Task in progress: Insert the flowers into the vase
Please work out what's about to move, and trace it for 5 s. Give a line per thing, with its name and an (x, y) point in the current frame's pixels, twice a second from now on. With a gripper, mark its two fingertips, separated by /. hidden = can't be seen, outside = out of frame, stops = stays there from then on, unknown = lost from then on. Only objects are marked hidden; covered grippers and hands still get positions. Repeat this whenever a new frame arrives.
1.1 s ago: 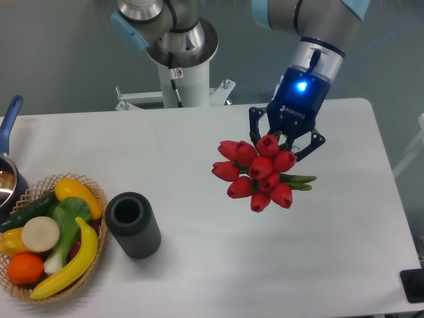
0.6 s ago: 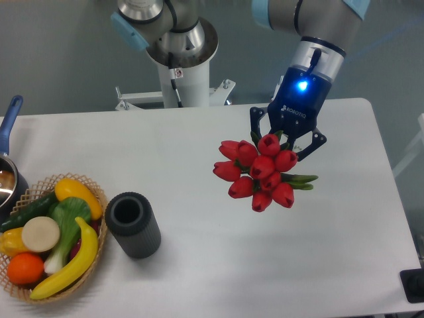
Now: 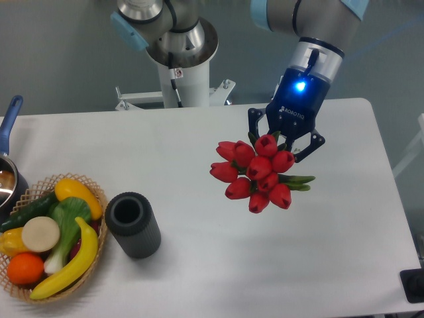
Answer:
red tulip bouquet: (258, 174) (205, 171) (113, 156) (82, 141) (64, 141) (58, 150) (63, 162) (79, 176) (94, 184) (102, 191) (104, 194)
gripper: (273, 179)/(256, 172) (225, 187)/(210, 177) (124, 185)/(113, 170) (89, 169)/(80, 152) (73, 171)/(66, 154) (67, 180)/(61, 163) (70, 187)/(63, 170) (89, 199)/(82, 182) (102, 205)/(94, 189) (108, 210)/(101, 194) (112, 215)/(103, 198)

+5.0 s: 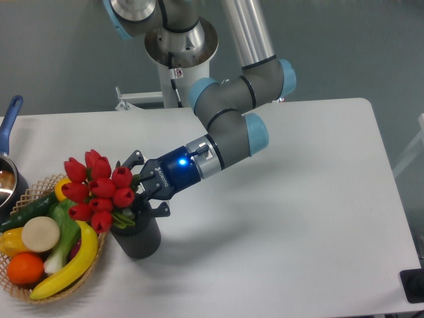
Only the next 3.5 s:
red tulip bouquet: (104, 194) (114, 197) (120, 197) (124, 196) (129, 195) (112, 200) (102, 204) (102, 205)
gripper: (112, 215)/(103, 198) (117, 220)/(103, 191) (127, 223)/(109, 187) (134, 226)/(113, 187) (145, 218)/(122, 181) (168, 212)/(143, 181) (211, 190)/(180, 166) (296, 155)/(259, 144)

